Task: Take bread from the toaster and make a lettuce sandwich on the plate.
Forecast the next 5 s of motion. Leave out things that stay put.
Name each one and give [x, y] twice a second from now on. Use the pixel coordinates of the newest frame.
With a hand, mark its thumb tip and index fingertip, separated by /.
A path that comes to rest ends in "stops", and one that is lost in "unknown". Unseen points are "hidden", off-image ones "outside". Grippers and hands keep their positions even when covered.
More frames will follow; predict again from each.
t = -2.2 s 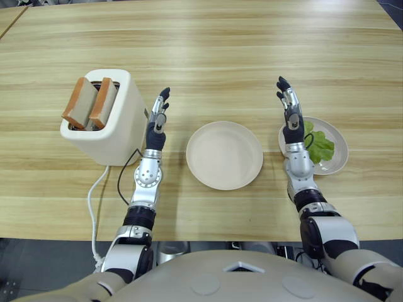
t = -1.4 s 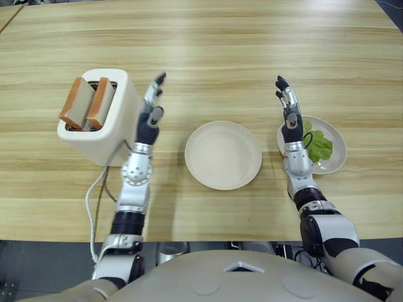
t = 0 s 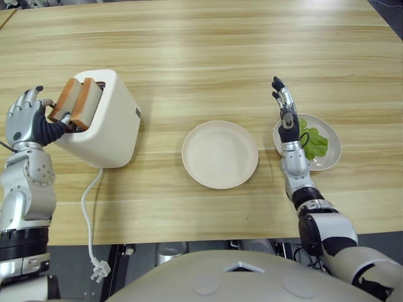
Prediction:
slice of white bread: [69, 104] [48, 84] [28, 65] [120, 74] [203, 122] [221, 148] [224, 155] stops
slice of white bread: [88, 105] [91, 105] [95, 105] stops
green lettuce leaf: [312, 142] [312, 142] [312, 142] [312, 141] [312, 138] [316, 129] [307, 125] [296, 108] [251, 115] [217, 127] [212, 138]
small glossy plate: [311, 145] [311, 145] [311, 145] [311, 145] [313, 143] [321, 135] stops
left robot hand: [69, 115]/[54, 104] [40, 84]/[30, 74] [11, 54]/[6, 45] [110, 49]/[91, 36] [196, 106]/[187, 96] [214, 129]/[207, 120] [209, 122]/[204, 106] [191, 104]/[183, 75] [147, 82]/[120, 34] [116, 81]/[77, 33] [112, 105]/[76, 79]
right robot hand: [287, 114]/[275, 77] [309, 115]/[309, 81] [331, 116]/[343, 86] [302, 147]/[316, 117] [302, 159]/[311, 131] [315, 150]/[315, 137] [314, 141]/[315, 129] [308, 111]/[309, 99] [262, 112]/[262, 100] [228, 124]/[225, 113] [225, 142]/[221, 130]

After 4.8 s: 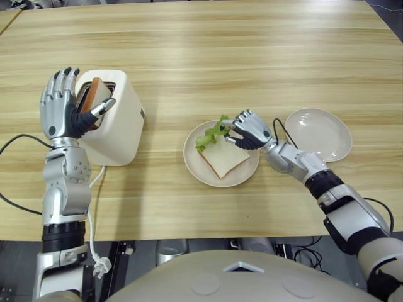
slice of white bread: [96, 105] [96, 105] [96, 105] [96, 103] [96, 101] [98, 90] [104, 45] [191, 99] [216, 137] [227, 142] [232, 145]
green lettuce leaf: [213, 133] [212, 144] [216, 150] [218, 152] [219, 151] [219, 151] [219, 151] [219, 151] [222, 152] [226, 153] [226, 153]
left robot hand: [115, 100]/[78, 69] [108, 113]/[72, 93] [109, 111]/[73, 89] [107, 109]/[76, 88] [101, 105]/[80, 89] [97, 91]/[83, 79] [98, 37]/[80, 23] [180, 95]/[170, 88] [203, 131]/[196, 127] [213, 134]/[207, 130] [220, 135]/[213, 129]
right robot hand: [225, 136]/[222, 124] [224, 151]/[219, 138] [224, 160]/[219, 136] [228, 158]/[222, 124] [234, 147]/[229, 107] [241, 138]/[237, 91] [247, 132]/[250, 83] [251, 139]/[257, 89] [244, 151]/[248, 103] [240, 156]/[241, 110] [239, 156]/[240, 110]

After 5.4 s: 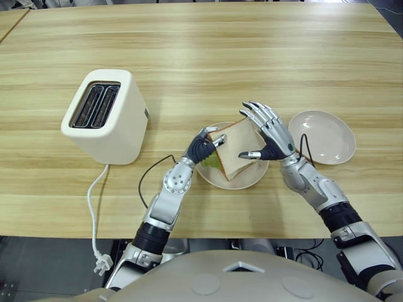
slice of white bread: [232, 157] [232, 157] [232, 157] [232, 157] [231, 156] [229, 155] [227, 154] [223, 152] [225, 157] [228, 157] [229, 154]
slice of white bread: [236, 147] [236, 153] [235, 152] [235, 152] [233, 151] [230, 150] [227, 151] [221, 148] [224, 155] [228, 153] [229, 150]
green lettuce leaf: [227, 153] [226, 153] [225, 152] [225, 152] [223, 151] [221, 150] [219, 150] [214, 150] [216, 154] [216, 153] [216, 150]
matte beige plate: [230, 155] [230, 155] [230, 155] [230, 155] [229, 155] [227, 155] [224, 155] [220, 153] [222, 157] [223, 156] [224, 153]
left robot hand: [225, 136]/[218, 129] [225, 143]/[219, 137] [224, 142]/[218, 136] [224, 143]/[218, 137] [223, 142]/[217, 136] [220, 141]/[214, 135] [221, 138]/[211, 135] [216, 122]/[203, 116] [233, 108]/[215, 62] [197, 107]/[192, 87] [181, 117]/[185, 113]
right robot hand: [239, 155]/[239, 111] [242, 157]/[243, 111] [247, 170]/[242, 125] [237, 182]/[223, 141] [237, 184]/[222, 146] [239, 183]/[226, 147] [237, 183]/[223, 150] [237, 180]/[224, 148] [239, 186]/[226, 155] [254, 153]/[246, 141] [258, 142]/[253, 140]

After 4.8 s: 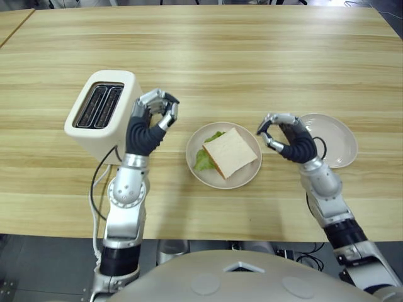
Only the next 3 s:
slice of white bread: [229, 156] [227, 151] [226, 145] [226, 133] [228, 116] [230, 110] [232, 108]
slice of white bread: [230, 152] [228, 147] [226, 143] [226, 130] [228, 113] [230, 107] [232, 106]
green lettuce leaf: [217, 152] [215, 147] [214, 142] [215, 129] [217, 110] [220, 104] [222, 103]
matte beige plate: [224, 155] [222, 150] [221, 145] [222, 132] [226, 113] [228, 107] [230, 106]
left robot hand: [175, 106]/[179, 102] [190, 133]/[193, 129] [205, 160]/[207, 155] [210, 165]/[212, 160] [205, 146]/[204, 140] [200, 140]/[196, 123] [192, 133]/[190, 104]
right robot hand: [263, 134]/[258, 133] [251, 154]/[247, 151] [239, 175]/[236, 169] [234, 173]/[232, 166] [237, 147]/[235, 140] [249, 134]/[238, 117] [268, 125]/[246, 93]

